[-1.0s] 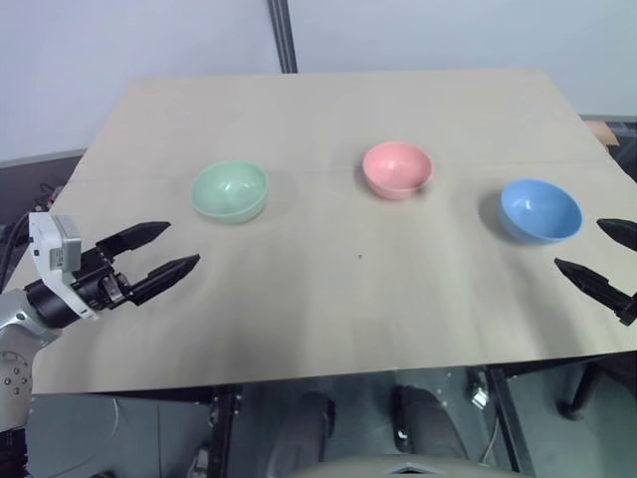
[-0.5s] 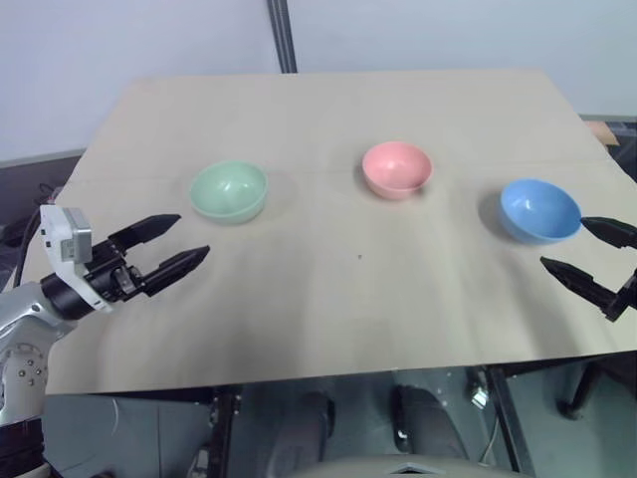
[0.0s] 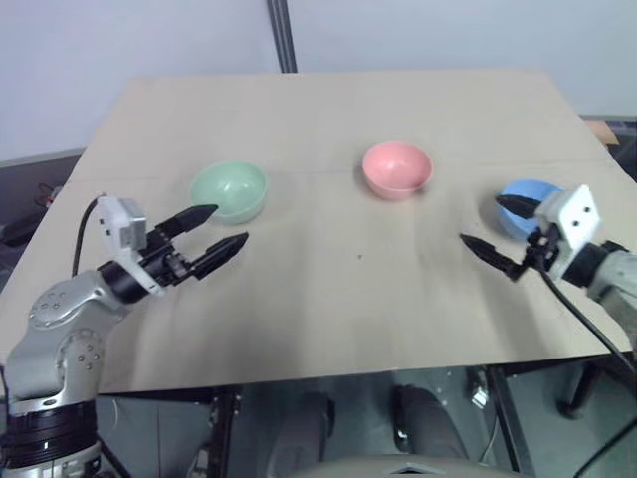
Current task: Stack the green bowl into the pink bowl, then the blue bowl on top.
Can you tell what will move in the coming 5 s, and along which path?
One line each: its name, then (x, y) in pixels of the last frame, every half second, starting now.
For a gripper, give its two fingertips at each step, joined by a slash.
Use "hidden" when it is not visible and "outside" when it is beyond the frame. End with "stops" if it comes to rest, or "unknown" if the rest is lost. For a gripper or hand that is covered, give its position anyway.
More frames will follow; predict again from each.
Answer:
pink bowl: (397, 170) (390, 168) (394, 176) (350, 222) (342, 229) stops
green bowl: (229, 191) (219, 193) (215, 194) (215, 194) (215, 194) (212, 184) (294, 179) (338, 216) (339, 227) stops
blue bowl: (539, 211) (535, 208) (532, 205) (532, 205) (532, 205) (532, 205) (532, 205) (532, 205) (529, 205) (535, 202) (373, 160)
left gripper: (219, 206)/(249, 233) (244, 219)/(265, 262) (227, 220)/(254, 258) (214, 211)/(248, 241) (216, 197)/(246, 228) (221, 200)/(236, 215) (300, 211)/(309, 222) (344, 208)/(343, 257) (318, 190)/(327, 248) (308, 204)/(313, 265) (269, 187)/(289, 231)
right gripper: (495, 198)/(459, 235) (402, 169)/(388, 210) (388, 199)/(381, 211) (358, 236)/(349, 254) (379, 191)/(360, 230) (407, 172)/(381, 216) (445, 183)/(416, 223) (461, 189)/(429, 227) (518, 201)/(481, 225) (501, 212)/(495, 218) (363, 188)/(351, 200)

